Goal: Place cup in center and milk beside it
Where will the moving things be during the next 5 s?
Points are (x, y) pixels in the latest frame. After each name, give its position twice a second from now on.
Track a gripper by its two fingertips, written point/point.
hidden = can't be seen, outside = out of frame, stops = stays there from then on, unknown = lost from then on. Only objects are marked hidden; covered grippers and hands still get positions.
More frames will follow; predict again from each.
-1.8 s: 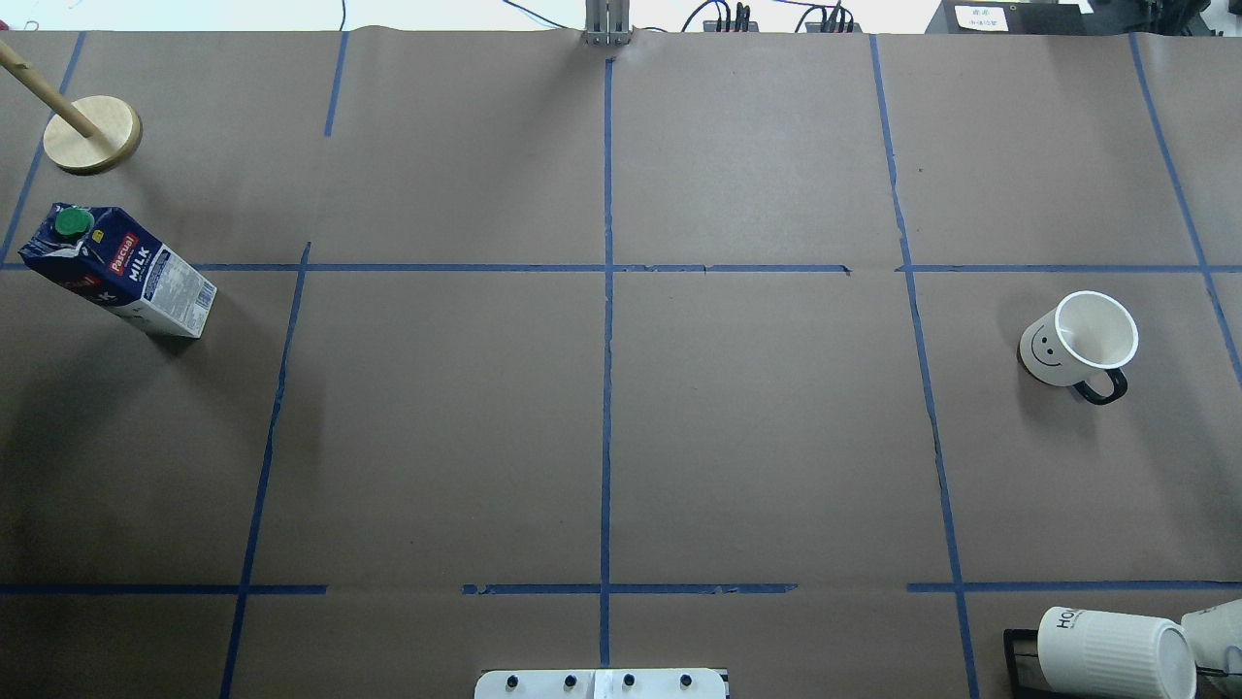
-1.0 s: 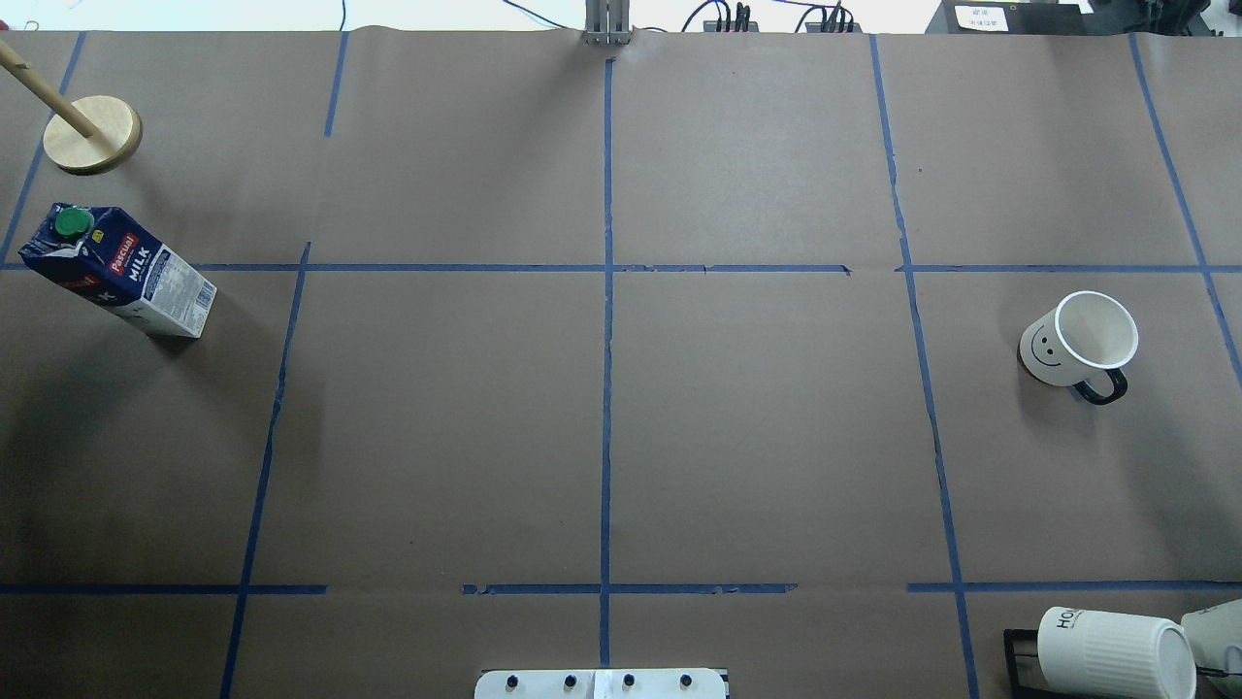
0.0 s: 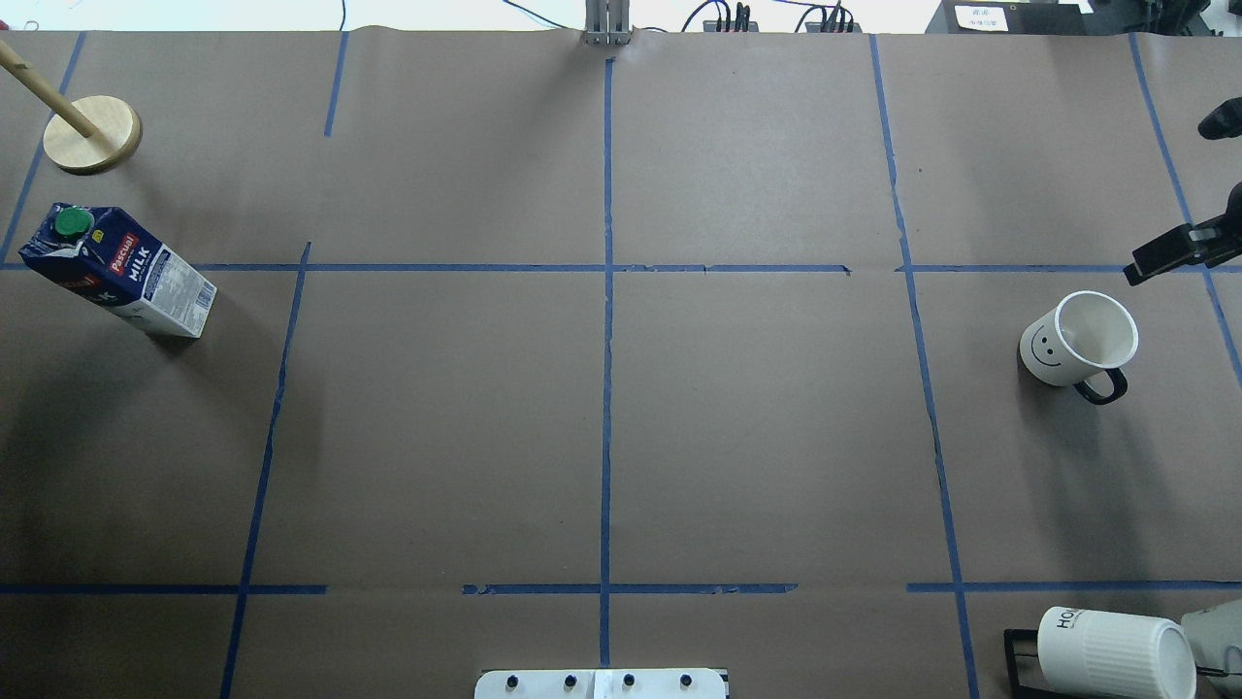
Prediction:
white mug with black handle: (1079, 344) (1079, 344) (1079, 344) (1079, 344) (1079, 344) (1078, 341) (1024, 328) (910, 307) (795, 286) (679, 287) (627, 299)
robot's right gripper: (1126, 281)/(1195, 265) (1107, 302)/(1173, 285) (1098, 319)/(1160, 301) (1089, 333)/(1150, 314) (1085, 333)/(1131, 319) (1100, 327)/(1104, 326) (1088, 315)/(1092, 314) (1009, 278)/(1012, 277) (834, 285)/(837, 285) (679, 288)/(683, 289) (659, 302)/(663, 303)

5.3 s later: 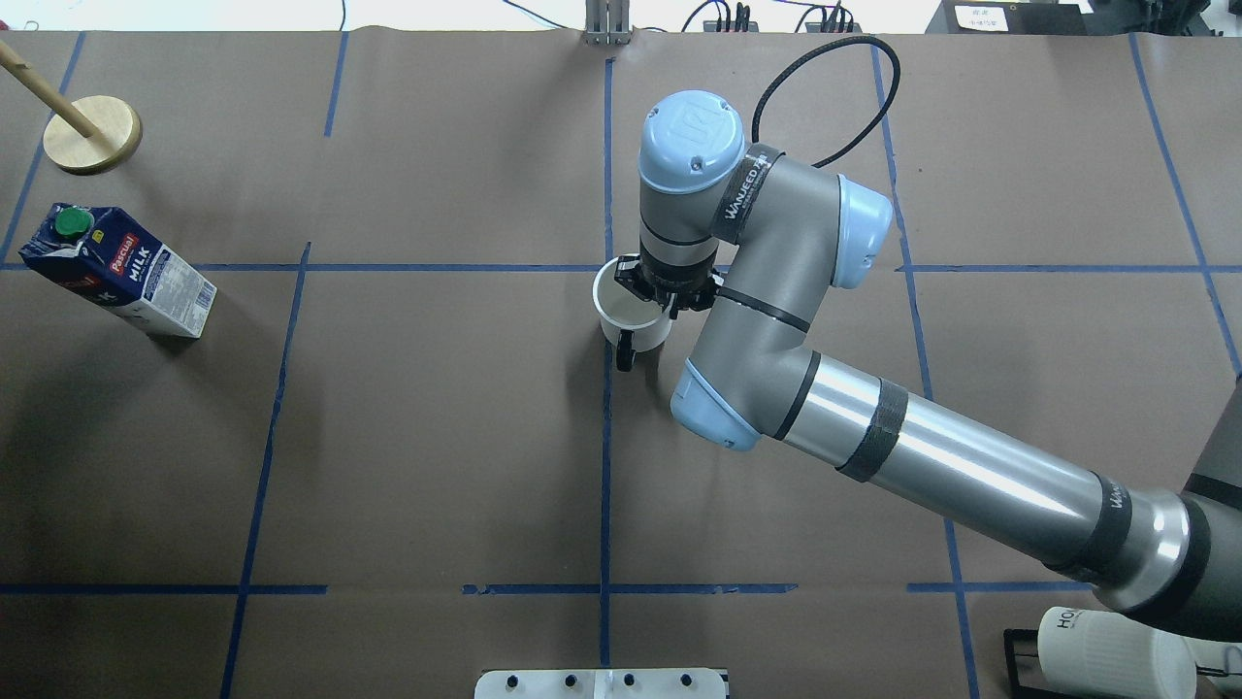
blue and white milk carton: (120, 270) (120, 270) (120, 270) (120, 270) (120, 270) (120, 270) (120, 270) (120, 270) (120, 270) (162, 258) (223, 241)
robot's left gripper: outside outside outside outside outside outside outside/(41, 221) (26, 243)/(105, 251) (45, 244)/(121, 252) (74, 248)/(125, 255) (106, 224)/(142, 229)
robot's right gripper: (668, 309)/(671, 309) (669, 313)/(673, 314) (645, 274)/(698, 284) (770, 166)/(851, 175) (1052, 144)/(1134, 130) outside outside stops

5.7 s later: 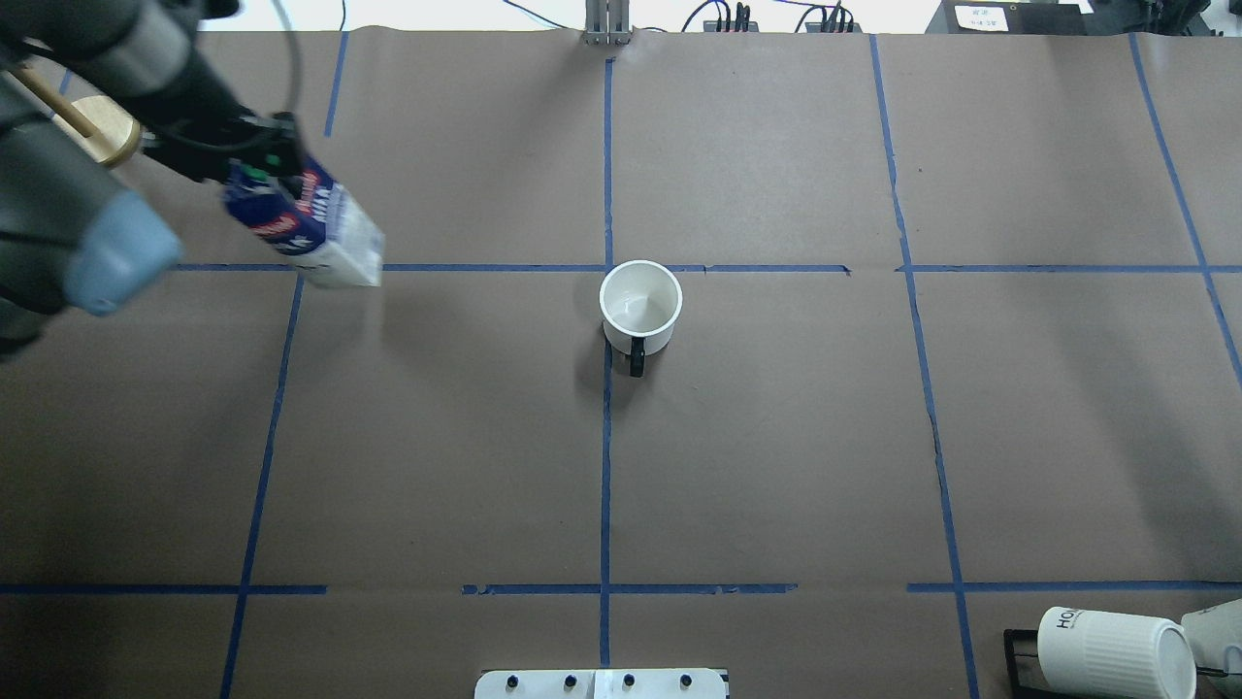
blue and white milk carton: (305, 217) (395, 245) (485, 274) (555, 295) stops
robot's left gripper: (295, 206)/(337, 203) (485, 241)/(526, 237) (523, 276)/(564, 274) (512, 283)/(584, 281) (424, 224)/(512, 228) (139, 153)/(222, 177) outside outside outside outside outside

